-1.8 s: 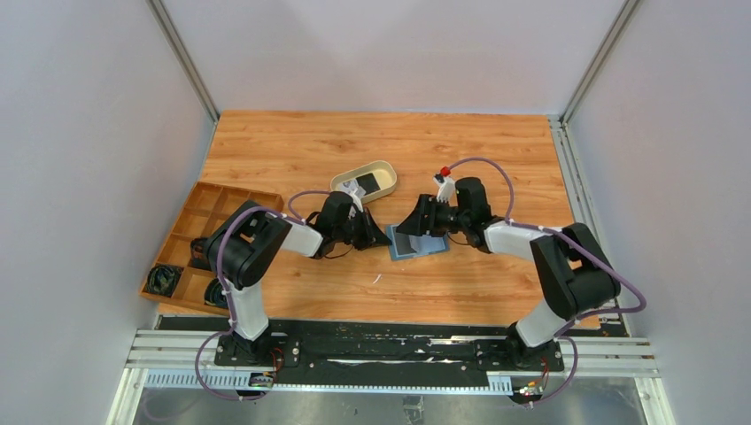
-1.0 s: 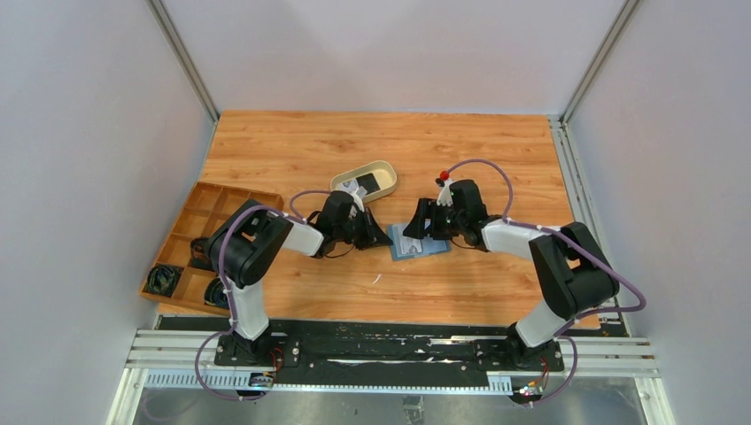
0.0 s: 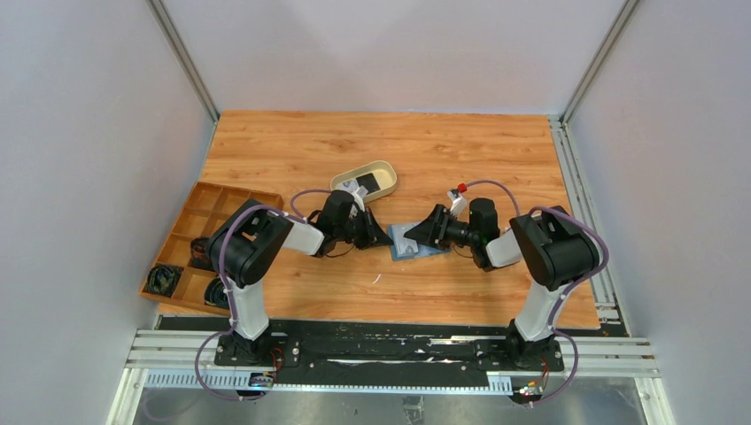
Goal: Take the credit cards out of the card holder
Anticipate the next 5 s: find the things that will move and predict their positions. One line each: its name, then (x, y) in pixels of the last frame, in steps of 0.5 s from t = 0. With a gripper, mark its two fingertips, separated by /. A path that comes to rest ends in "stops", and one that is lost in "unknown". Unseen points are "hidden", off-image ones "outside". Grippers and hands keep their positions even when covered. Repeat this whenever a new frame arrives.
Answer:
blue card holder: (418, 241) (418, 241) (418, 241) (418, 240) (418, 239) (419, 238) (416, 239) (403, 240) (388, 240) (381, 245) (381, 245)
white credit card: (407, 244) (407, 244) (407, 243) (409, 242) (414, 240) (421, 237) (426, 221) (412, 181) (367, 168) (351, 183) (349, 187)
robot's left gripper: (393, 243)/(393, 243) (393, 243)/(393, 243) (393, 243)/(393, 243) (393, 243)/(393, 243) (393, 243)/(393, 243) (394, 243)/(394, 243) (393, 244)/(393, 244) (376, 247)/(376, 247) (361, 248)/(361, 248) (354, 254)/(354, 254) (354, 255)/(354, 255)
robot's right gripper: (405, 235)/(413, 240) (400, 234)/(407, 239) (394, 232)/(401, 237) (400, 235)/(406, 240) (410, 236)/(414, 241) (419, 238)/(421, 240) (429, 230)/(429, 230) (417, 181)/(417, 181) (370, 170)/(370, 170) (351, 185)/(351, 185) (344, 189)/(346, 189)

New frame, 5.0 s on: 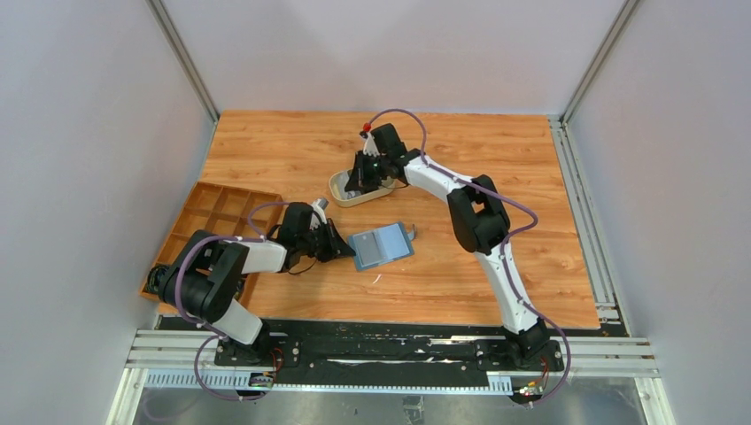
robot's right gripper: (344, 189)/(346, 189) (344, 186)/(355, 186) (353, 175)/(366, 171) (364, 241)/(383, 228) (361, 254)/(380, 241) (358, 257)/(378, 244) (363, 253)/(383, 240) (367, 249)/(386, 236) (379, 235)/(398, 219) (376, 238)/(395, 224) (375, 242)/(392, 234)

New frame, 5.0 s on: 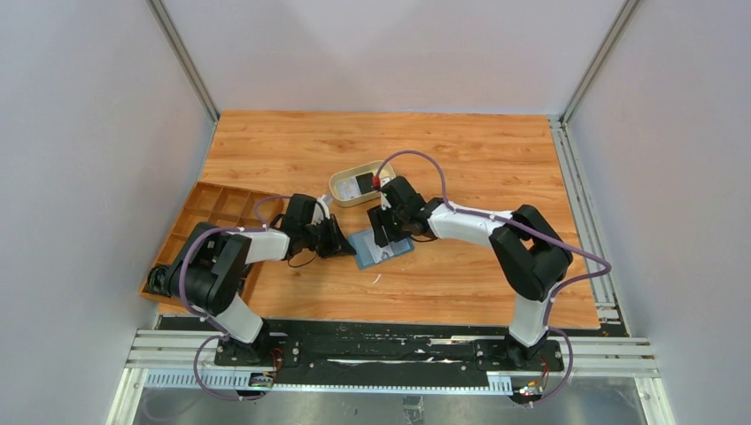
white credit card: (380, 247) (381, 247) (381, 247) (381, 250) (380, 254) (380, 254) (381, 255) (392, 257) (382, 192) (358, 177) (349, 183)
robot's right gripper: (375, 242)/(392, 234) (383, 236)/(401, 229) (378, 239)/(392, 236) (372, 240)/(383, 239) (374, 246)/(382, 246) (377, 248)/(383, 248) (381, 251)/(382, 251) (395, 253)/(395, 253) (386, 178)/(386, 178) (356, 171)/(356, 171) (346, 174)/(346, 174)

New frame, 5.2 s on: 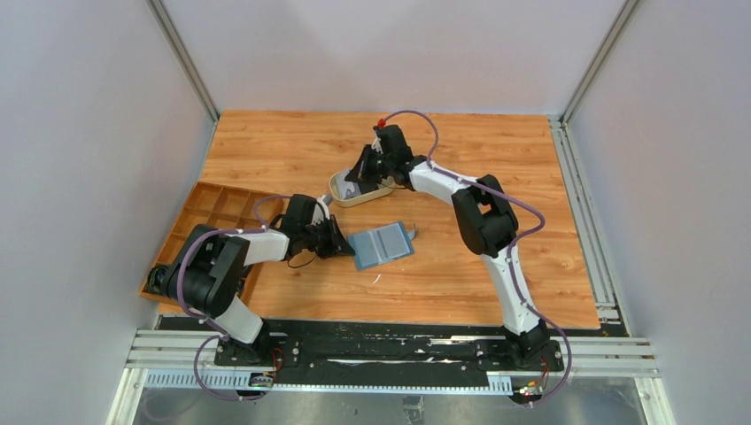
robot's right gripper: (345, 178)/(345, 178) (343, 183)/(345, 184) (341, 181)/(351, 181) (351, 180)/(366, 177) (356, 178)/(377, 172) (358, 183)/(381, 176) (359, 184)/(381, 177) (356, 185)/(378, 176) (361, 183)/(383, 173) (366, 181)/(387, 171) (359, 184)/(381, 174)

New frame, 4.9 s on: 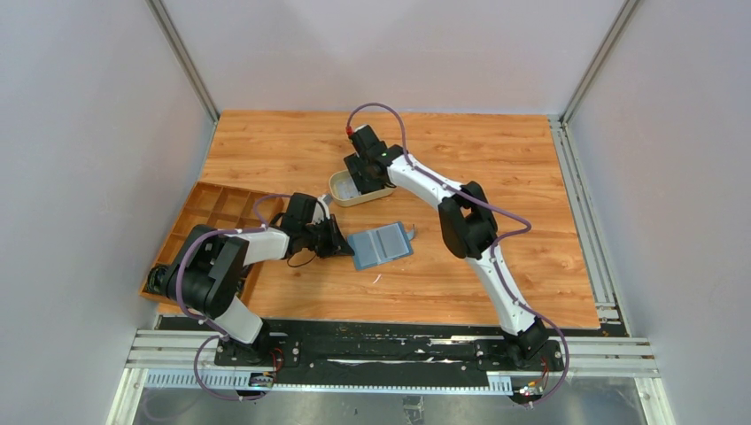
robot's right gripper: (361, 183)/(383, 173) (358, 186)/(379, 176) (364, 184)/(386, 173) (361, 187)/(382, 176) (373, 200)/(394, 190) (383, 243)/(402, 237) (377, 243)/(395, 237) (380, 241)/(399, 236) (377, 245)/(394, 240) (378, 246)/(394, 241) (360, 245)/(374, 238)

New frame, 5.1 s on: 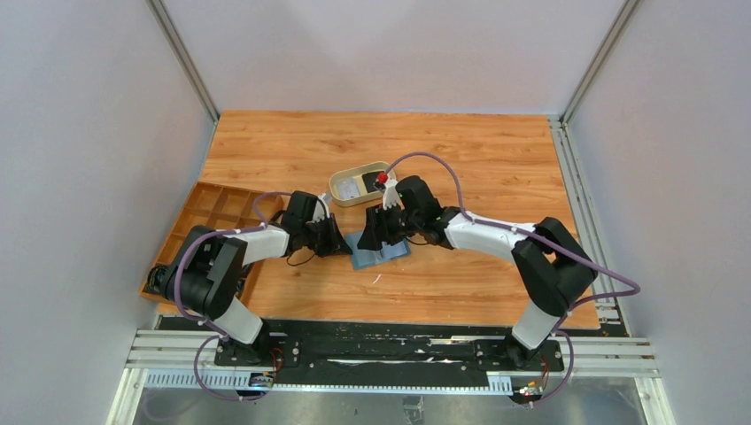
black credit card: hidden (366, 247) (365, 247) (365, 248) (365, 248) (373, 247) (380, 245) (384, 218) (377, 171) stops
robot's right gripper: (358, 246)/(372, 239) (361, 251)/(375, 247) (359, 248)/(372, 246) (357, 248)/(367, 249) (355, 252)/(361, 255) (366, 250)/(371, 253) (376, 252)/(380, 253) (390, 232)/(390, 232) (379, 175)/(379, 175) (379, 180)/(379, 180) (380, 184)/(381, 184)

